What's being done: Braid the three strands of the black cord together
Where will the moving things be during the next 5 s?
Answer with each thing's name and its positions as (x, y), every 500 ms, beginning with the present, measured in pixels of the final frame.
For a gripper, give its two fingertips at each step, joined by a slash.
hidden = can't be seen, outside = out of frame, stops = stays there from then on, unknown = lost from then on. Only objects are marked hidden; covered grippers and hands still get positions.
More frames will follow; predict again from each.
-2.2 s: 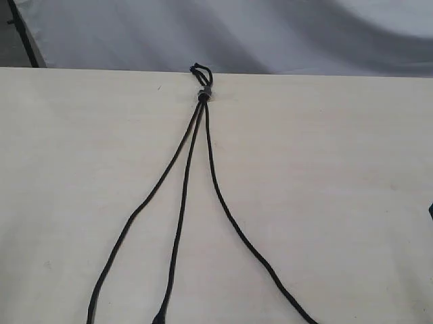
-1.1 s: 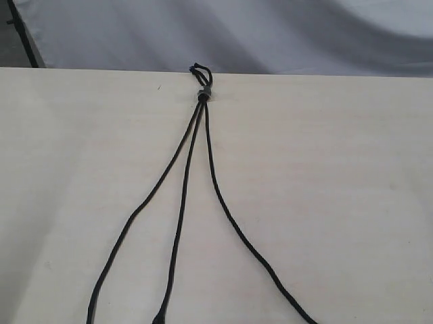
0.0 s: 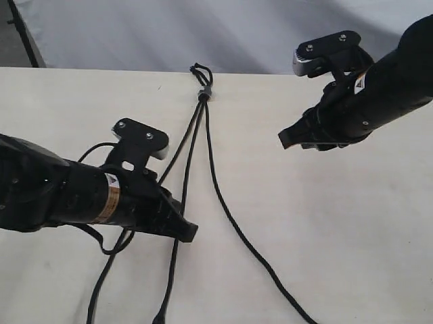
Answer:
black three-strand cord: (187, 201) (187, 201) (187, 201) (187, 201) (187, 201) (185, 201) (177, 198) (156, 188) (159, 193) (171, 194) (184, 195)
left gripper: (191, 239)/(180, 207) (230, 215)/(219, 188) (183, 154)/(175, 143) (222, 205)/(182, 186) (197, 227)/(175, 215) (196, 224)/(183, 217) (179, 214)/(174, 211) (119, 187)/(114, 184) (132, 215)/(127, 212) (143, 212)/(137, 206) (154, 208)/(147, 200)
right gripper: (323, 149)/(304, 146) (381, 133)/(360, 133) (380, 136)/(359, 137) (380, 136)/(359, 137) (380, 136)/(359, 137) (380, 136)/(359, 137) (379, 136)/(358, 137) (378, 136)/(358, 136) (375, 139)/(356, 139) stops

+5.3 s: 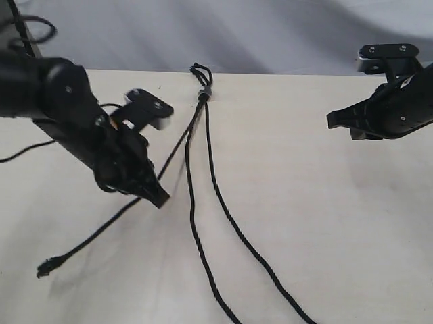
black three-strand cord: (191, 196) (183, 194) (177, 192) (176, 188) (176, 184) (174, 182) (169, 187) (164, 190) (177, 186) (184, 188) (185, 189)
left gripper: (161, 206)/(153, 197) (124, 184)/(110, 178) (93, 163)/(74, 159) (83, 146)/(65, 144) (73, 129)/(56, 129) (65, 115)/(49, 118) (65, 116)/(49, 120) (65, 117)/(49, 120) (65, 117)/(49, 120) (85, 125)/(66, 128) (172, 178)/(144, 174)
right gripper: (374, 138)/(354, 138) (341, 141)/(322, 143) (305, 150)/(288, 153) (263, 180)/(250, 183) (221, 210)/(212, 213) (189, 240)/(183, 243) (195, 270)/(189, 274) (217, 272)/(210, 276) (297, 205)/(291, 205) (330, 185)/(323, 183) (341, 111)/(325, 107)

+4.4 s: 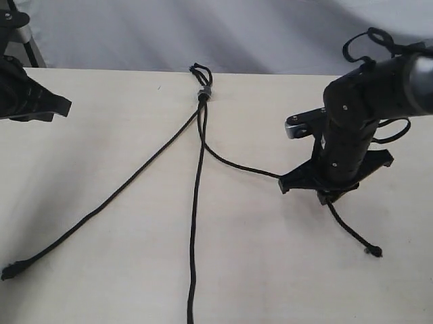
black three-strand cord: (184, 188) (185, 189) (185, 189) (185, 189) (186, 189) (186, 189) (185, 189) (181, 189) (176, 189) (166, 185) (165, 186)
left gripper: (66, 115)/(50, 120) (161, 162)/(132, 158) (216, 242)/(192, 238) (202, 238)/(187, 236) (193, 235)/(187, 233) (188, 227)/(182, 225) (181, 215)/(175, 212) (177, 221)/(172, 218) (169, 221)/(164, 217) (141, 206)/(135, 203) (131, 198)/(123, 195)
right gripper: (328, 204)/(323, 202) (340, 111)/(323, 108) (347, 112)/(331, 103) (346, 111)/(330, 102) stops

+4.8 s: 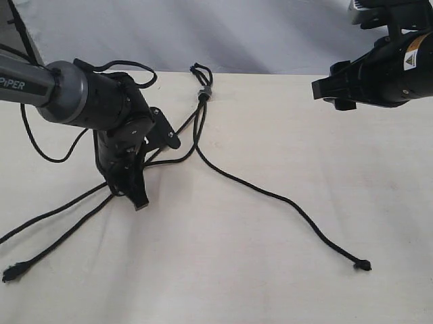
black three-strand cord: (160, 182) (173, 192) (178, 196) (177, 196) (177, 194) (176, 193) (181, 187) (192, 176) (193, 177) (177, 190) (176, 192)
left gripper: (122, 196)/(116, 193) (144, 201)/(135, 198) (143, 201)/(131, 197) (128, 197)/(111, 192) (107, 183)/(92, 178) (85, 167)/(73, 161) (73, 160)/(62, 153) (78, 163)/(67, 156) (83, 165)/(72, 158) (83, 165)/(72, 158) (89, 166)/(74, 158)
right gripper: (345, 109)/(328, 101) (345, 109)/(328, 101) (334, 114)/(317, 105) (314, 121)/(299, 113) (261, 164)/(248, 157) (199, 217)/(190, 211) (175, 227)/(168, 223) (209, 183)/(203, 181) (242, 180)/(235, 177) (201, 204)/(194, 201) (232, 195)/(219, 188)

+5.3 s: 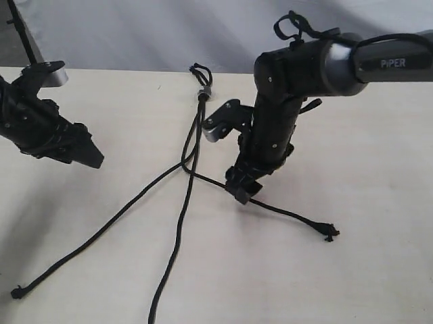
black three-strand cord: (178, 193) (178, 193) (178, 193) (178, 193) (178, 193) (178, 193) (173, 191) (163, 186) (158, 190) (172, 195) (171, 197)
left gripper: (99, 167)/(78, 159) (199, 225)/(168, 219) (192, 253)/(173, 249) (193, 256)/(176, 251) (192, 254)/(178, 249) (190, 251)/(178, 247) (165, 232)/(158, 229) (135, 204)/(128, 201) (126, 207)/(120, 204) (136, 202)/(130, 199) (128, 207)/(118, 203)
right gripper: (253, 194)/(234, 184) (325, 114)/(305, 105) (359, 105)/(342, 99) (366, 103)/(350, 97) (366, 102)/(350, 95) (366, 100)/(350, 94) stops

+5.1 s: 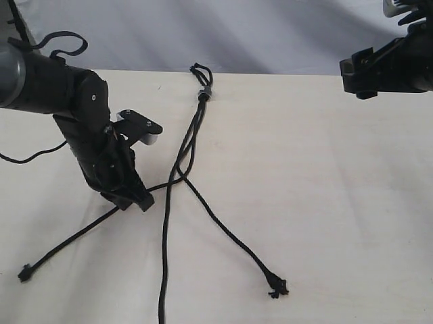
black three-strand cord: (170, 198) (170, 198) (170, 198) (175, 195) (179, 192) (183, 190) (183, 194) (183, 198) (183, 199) stops
left gripper: (125, 209)/(114, 204) (106, 149)/(85, 144) (78, 122)/(68, 116) (78, 123)/(68, 117) (78, 123)/(68, 117) (78, 124)/(68, 117) (78, 124)/(68, 117) (78, 124)/(68, 117) (103, 137)/(85, 132) (134, 153)/(107, 151) (159, 166)/(124, 166)
right gripper: (365, 98)/(349, 91) (298, 129)/(272, 113) (152, 282)/(120, 255) (176, 258)/(153, 239) (201, 233)/(187, 223) (222, 213)/(215, 210) (229, 209)/(222, 206) (237, 206)/(229, 203) (269, 170)/(257, 164) (307, 127)/(290, 117) (337, 92)/(317, 80)

